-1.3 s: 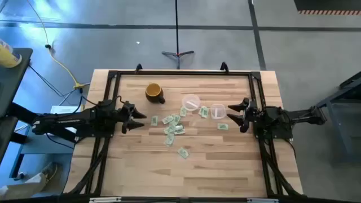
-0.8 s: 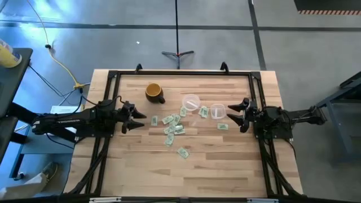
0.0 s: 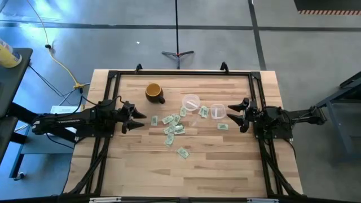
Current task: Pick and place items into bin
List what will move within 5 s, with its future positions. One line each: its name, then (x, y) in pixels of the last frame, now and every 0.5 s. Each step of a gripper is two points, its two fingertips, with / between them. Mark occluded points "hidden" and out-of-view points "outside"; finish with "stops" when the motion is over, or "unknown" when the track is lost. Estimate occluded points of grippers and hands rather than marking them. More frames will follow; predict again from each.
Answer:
robot's left gripper: (147, 117)/(145, 125) (147, 117)/(145, 125) (147, 114)/(146, 122) (146, 105)/(144, 110) (143, 98)/(141, 105) (147, 106)/(144, 113) (148, 110)/(145, 117) stops
robot's right gripper: (227, 114)/(228, 107) (227, 114)/(228, 107) (227, 114)/(228, 107) (228, 108)/(230, 102) (247, 85)/(245, 85) (231, 100)/(230, 98) (230, 126)/(235, 118) (226, 135)/(229, 127) (222, 132)/(224, 124) (223, 127)/(224, 123) (219, 125)/(219, 125)

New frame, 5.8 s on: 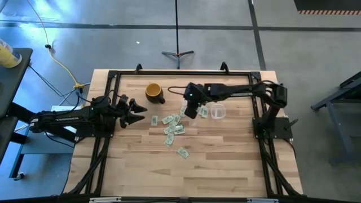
robot's right gripper: (188, 104)/(189, 102) (201, 113)/(201, 107) (203, 119)/(203, 111) (202, 117)/(204, 110) (207, 113)/(208, 106) (206, 113)/(204, 106) (205, 113)/(202, 106) (206, 114)/(204, 108) (207, 113)/(207, 113) (206, 114)/(206, 114) (206, 113)/(204, 105)

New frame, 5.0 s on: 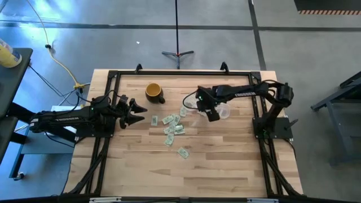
small green packet: (201, 112) (201, 112) (201, 112) (201, 112) (201, 112) (201, 112) (201, 111) (202, 111) (202, 111) hidden (191, 106)
robot's right gripper: (206, 113)/(204, 105) (206, 113)/(204, 105) (206, 115)/(204, 108) (209, 111)/(208, 109) (205, 103)/(205, 102) (211, 114)/(210, 105) (210, 116)/(208, 108) (209, 111)/(209, 109) (203, 107)/(203, 107) (191, 102)/(191, 101) (201, 107)/(200, 98)

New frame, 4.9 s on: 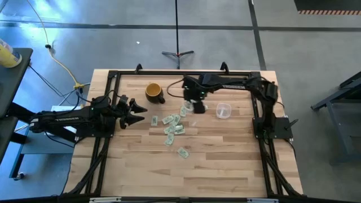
small green packet: (168, 120) (168, 120) (168, 120) (168, 120) (168, 120) (168, 120) (168, 120) hidden hidden hidden (183, 104)
robot's left gripper: (148, 110)/(145, 119) (148, 110)/(145, 118) (143, 98)/(137, 107) (156, 98)/(153, 102) (158, 114)/(160, 123) (163, 118)/(166, 128) (163, 115)/(165, 124) (169, 122)/(170, 130) (172, 124)/(172, 126) (178, 114)/(178, 115) (188, 100)/(188, 101)
robot's right gripper: (195, 104)/(195, 97) (203, 109)/(202, 100) (208, 106)/(208, 97) (215, 105)/(214, 95) (213, 101)/(213, 91) (217, 102)/(219, 92) (216, 100)/(219, 91) (216, 100)/(220, 91) (216, 99)/(220, 90) (215, 97)/(220, 89) (222, 97)/(228, 89)

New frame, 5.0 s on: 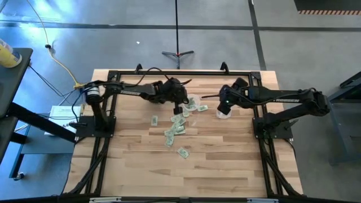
small green packet: (183, 104) hidden (191, 104) stops
small green packet: (155, 121) (155, 121) hidden hidden (155, 121) (155, 121) hidden hidden hidden hidden (193, 95)
robot's left gripper: (188, 100)/(188, 101) (183, 98)/(184, 105) (164, 117)/(165, 124) (152, 121)/(155, 128) (151, 117)/(158, 119) (150, 116)/(158, 118) (152, 119)/(156, 120) (168, 114)/(169, 114) (192, 97)/(193, 98) (194, 95)/(196, 100) (187, 98)/(190, 106)
robot's right gripper: (222, 97)/(228, 89) (221, 99)/(227, 91) (206, 115)/(205, 105) (201, 122)/(198, 112) (202, 119)/(201, 109) (202, 115)/(202, 105) (205, 112)/(205, 103) (205, 110)/(207, 100) (220, 97)/(226, 88) (224, 99)/(229, 91) (214, 95)/(219, 87)

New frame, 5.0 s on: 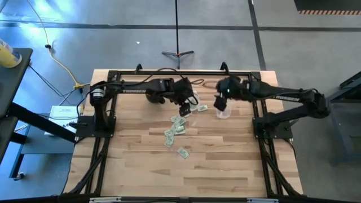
robot's left gripper: (187, 98)/(190, 106) (193, 73)/(195, 77) (188, 86)/(190, 89) (184, 90)/(185, 94) (178, 92)/(180, 96) (173, 88)/(175, 92) (163, 88)/(165, 92) (160, 88)/(162, 92) stops
robot's right gripper: (214, 95)/(219, 87) (219, 91)/(225, 84) (206, 91)/(212, 87) (201, 93)/(203, 91) (194, 99)/(194, 98) (198, 93)/(202, 89) (194, 93)/(199, 89) (194, 99)/(198, 95) (197, 93)/(198, 93) (194, 95)/(194, 95) (189, 102)/(191, 99)

